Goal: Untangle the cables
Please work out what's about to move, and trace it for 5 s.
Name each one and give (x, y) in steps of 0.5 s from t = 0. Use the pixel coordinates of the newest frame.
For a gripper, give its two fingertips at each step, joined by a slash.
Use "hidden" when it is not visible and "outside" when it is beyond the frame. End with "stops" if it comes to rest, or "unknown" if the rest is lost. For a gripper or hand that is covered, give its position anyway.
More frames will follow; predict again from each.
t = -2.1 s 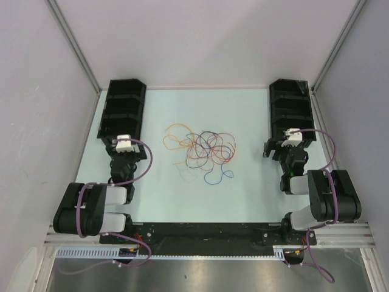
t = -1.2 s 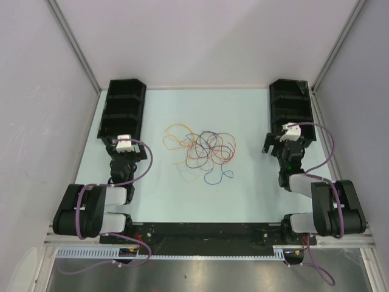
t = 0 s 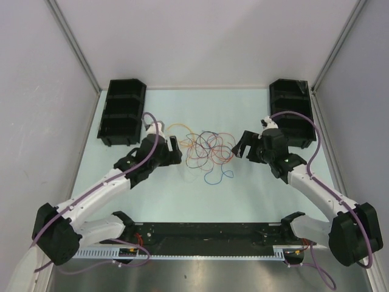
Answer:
white cable: (192, 163) (192, 163) (192, 163) (194, 108) (201, 95) (206, 125) (202, 121) (195, 109) stops
yellow-orange cable: (181, 138) (181, 138) (181, 138) (187, 134) (201, 163) (207, 189) stops
robot's left gripper: (163, 155)/(181, 154) (180, 167)/(192, 170) (188, 166)/(190, 166) (199, 126)/(199, 126) (177, 74)/(177, 74) (206, 125)/(206, 125) (205, 116)/(205, 116) (191, 100)/(191, 100) stops
robot's right gripper: (233, 150)/(249, 154) (229, 161)/(247, 163) (231, 163)/(250, 165) (231, 163)/(249, 165) (235, 155)/(253, 156) (228, 158)/(243, 156) (205, 162)/(218, 154) (197, 155)/(210, 147) (187, 161)/(198, 153) (184, 157)/(192, 151) (186, 154)/(186, 154)

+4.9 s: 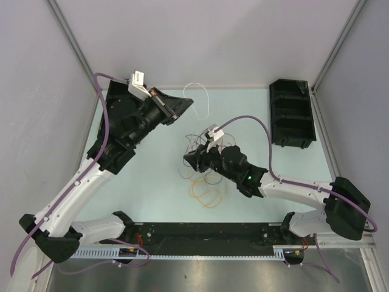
white cable: (196, 108) (212, 116) (231, 125) (235, 109) (264, 116) (280, 118) (289, 120) (292, 119) (296, 122) (298, 126) (296, 127)
robot's left gripper: (192, 100)/(192, 100) (180, 99)/(188, 95) (177, 136)/(190, 132) (172, 159)/(184, 156) (152, 162)/(171, 158) (144, 162)/(162, 156) (134, 151)/(156, 148) (134, 154)/(156, 153) (131, 155)/(154, 153) stops
robot's right gripper: (184, 156)/(188, 153) (192, 148)/(192, 148) (213, 108)/(213, 108) (233, 84)/(233, 84) (255, 80)/(255, 80) (278, 81)/(278, 81) (293, 79)/(293, 79) (298, 79)/(298, 79) (306, 78)/(306, 78) (306, 86)/(306, 86) (300, 99)/(300, 99)

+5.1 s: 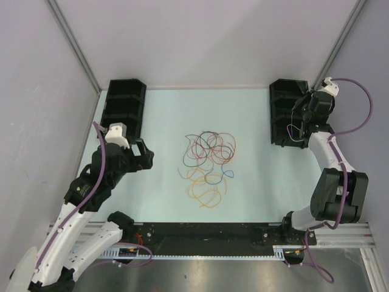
dark brown cable: (199, 148) (199, 148) (199, 148) (199, 148) (199, 148) (199, 148) (199, 148) (199, 148) (199, 148) (199, 148) (196, 117)
robot's left gripper: (130, 155)/(153, 153) (130, 155)/(152, 153) (130, 155)/(152, 153) (130, 155)/(152, 153) (130, 155)/(152, 153) (131, 155)/(153, 153) (145, 157)/(164, 155) (170, 155)/(185, 155) (178, 153)/(191, 153) (183, 153)/(187, 153) (186, 138)/(186, 138)
robot's right gripper: (299, 102)/(299, 102) (293, 113)/(293, 113) (286, 122)/(286, 122) (280, 119)/(283, 121) (295, 110)/(305, 119) (262, 118)/(274, 125) (231, 155)/(244, 157) (234, 159)/(246, 160) (234, 163)/(247, 164) stops

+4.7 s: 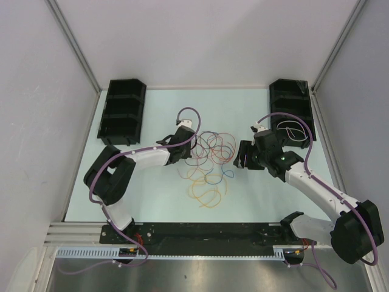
dark brown cable: (199, 148) (194, 99) (187, 113) (179, 134) (159, 151) (145, 165) (145, 165) (145, 165) (145, 165) (148, 162) (141, 136)
robot's left gripper: (186, 151)/(186, 151) (188, 102)/(188, 102) (171, 85)/(171, 85) (165, 99)/(165, 99) (148, 98)/(148, 98) (134, 97)/(139, 95) (132, 161)/(143, 154) (143, 167)/(150, 159) (140, 169)/(147, 161) (144, 165)/(144, 165) (131, 115)/(131, 115)

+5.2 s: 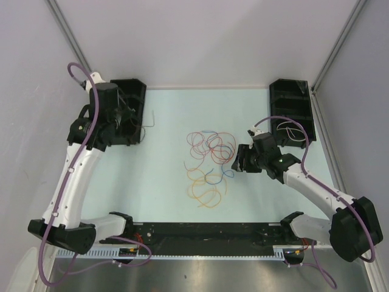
dark brown cable: (138, 125) (136, 127) (156, 125) (149, 119) (128, 112) (124, 114) (119, 116) (118, 124) (118, 126) stops
robot's left gripper: (126, 107)/(126, 107) (131, 91)/(131, 91) (154, 91)/(154, 91) (135, 74)/(135, 74) (109, 66)/(109, 66) (98, 62)/(98, 62) (96, 80)/(96, 80) (100, 103)/(100, 103) (96, 107)/(96, 107) (103, 106)/(103, 106) (111, 111)/(111, 111)

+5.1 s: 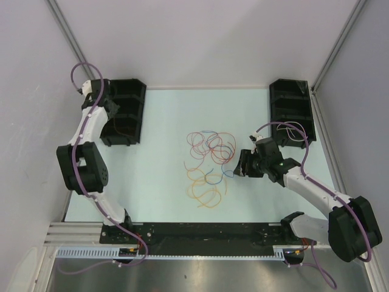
robot's left gripper: (111, 114)/(111, 114) (122, 118)/(122, 118) (128, 122)/(128, 122) (129, 122)/(134, 116) (129, 102)/(136, 96) (127, 117)/(134, 112) (118, 125)/(122, 122) (114, 129)/(119, 125) (108, 107)/(116, 100) (127, 114)/(141, 106) (166, 141)/(182, 140)

